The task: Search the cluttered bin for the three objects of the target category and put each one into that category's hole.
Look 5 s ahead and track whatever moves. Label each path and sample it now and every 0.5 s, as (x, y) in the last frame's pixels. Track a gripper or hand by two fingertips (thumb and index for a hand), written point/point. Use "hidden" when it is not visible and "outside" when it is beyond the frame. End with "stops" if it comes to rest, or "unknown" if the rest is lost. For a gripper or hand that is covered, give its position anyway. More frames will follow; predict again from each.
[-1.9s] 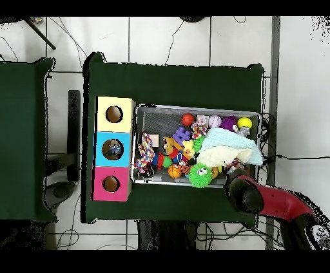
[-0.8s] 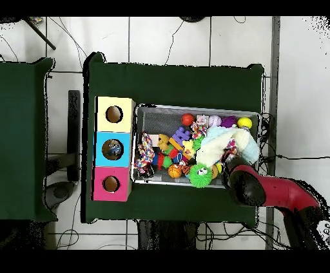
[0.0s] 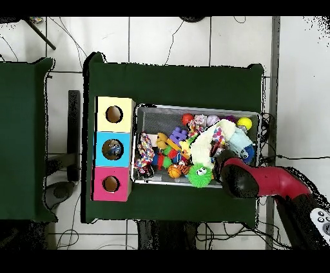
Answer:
polka-dot cloth: (219, 136) (205, 128) (191, 121) (183, 121) (178, 121) (180, 122) (175, 122) (166, 124) (155, 130) (149, 136) (150, 129)
cream cloth: (207, 142) (196, 139) (180, 135) (172, 134) (170, 134) (170, 134) (168, 136) (164, 137) (153, 140) (152, 143) (154, 147)
light blue cloth: (232, 139) (223, 134) (209, 127) (201, 124) (197, 123) (197, 123) (191, 123) (182, 122) (169, 124) (166, 127) (167, 127)
green spiky ball: (199, 142) hidden hidden hidden (195, 141) (196, 141) (195, 140) stops
gripper: (217, 143)/(225, 147) (205, 138)/(213, 141) (190, 131)/(198, 134) (182, 130)/(191, 131) (176, 131)/(185, 133) (177, 133)/(186, 135) (175, 133)/(183, 135) (167, 134)/(175, 135) (154, 137)/(163, 137) (148, 145)/(158, 145) (159, 146)/(169, 145)

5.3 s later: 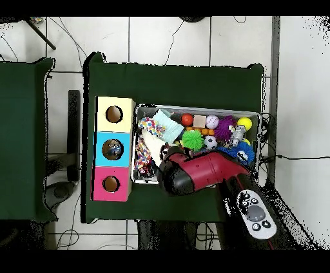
gripper: (173, 144)/(183, 145) (181, 144)/(192, 146) (189, 150)/(199, 152) (197, 157)/(207, 160) (197, 158)/(206, 161) (200, 156)/(209, 159) (195, 153)/(204, 155) (194, 151)/(203, 153) (194, 150)/(203, 152) (195, 150)/(204, 152) (198, 150)/(207, 152)

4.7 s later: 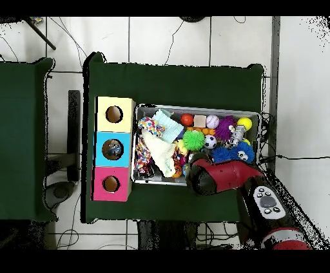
green spiky ball: (194, 140) (196, 140) (200, 138) (201, 137) (202, 137) (202, 137) (201, 138) (201, 138) (196, 135) (191, 136) (188, 135)
small soccer ball: (210, 142) (213, 142) (216, 142) (217, 142) (216, 142) (216, 142) (216, 142) (216, 142) (215, 142) stops
gripper: (195, 150)/(204, 152) (199, 150)/(208, 153) (207, 147)/(216, 151) (208, 145)/(217, 150) (218, 148)/(218, 148) (220, 146)/(220, 146) (225, 144)/(225, 144) (217, 137)/(226, 141) (207, 132)/(215, 135) (198, 134)/(207, 136) (192, 133)/(201, 135)

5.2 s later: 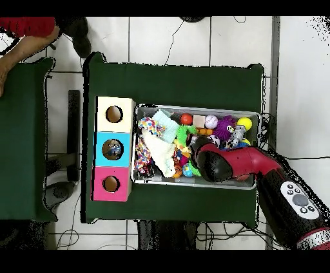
green spiky ball: (187, 135) (184, 136) (186, 137) (193, 140) (196, 142) (197, 141) (198, 142) (197, 144) (193, 146) (189, 144) (186, 142)
human hand: outside outside outside (1, 93)/(2, 101) outside outside outside outside outside (24, 23)/(35, 38) outside
gripper: (190, 132)/(199, 134) (185, 134)/(194, 136) (188, 136)/(198, 137) (198, 140)/(202, 141) (208, 144)/(208, 144) (209, 144)/(209, 144) (207, 144)/(207, 144) (204, 147)/(204, 147) (199, 148)/(199, 148) (194, 145)/(194, 145) (190, 143)/(190, 143)

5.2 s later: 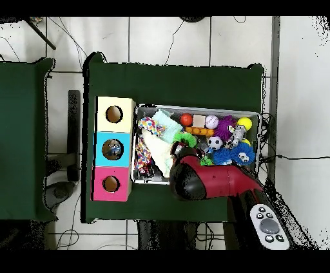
green spiky ball: (185, 141) (177, 133) (182, 131) stops
gripper: (187, 140)/(187, 140) (181, 133)/(181, 133) (164, 133)/(175, 135) (166, 136)/(176, 139) (187, 160)/(196, 164) (198, 165)/(208, 170) (193, 161)/(201, 168) (201, 154)/(206, 163) (195, 155)/(197, 165) (207, 146)/(209, 156) (241, 136)/(242, 147)

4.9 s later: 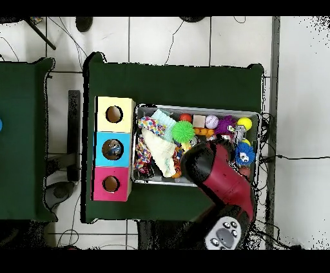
gripper: (241, 136)/(241, 147) (242, 133)/(242, 144) (226, 136)/(226, 146) (214, 133)/(215, 143) (212, 133)/(213, 143) (212, 133)/(212, 143) (209, 137)/(210, 146) (205, 141)/(207, 150) (202, 146)/(204, 155) (206, 149)/(207, 158) (209, 150)/(210, 159)

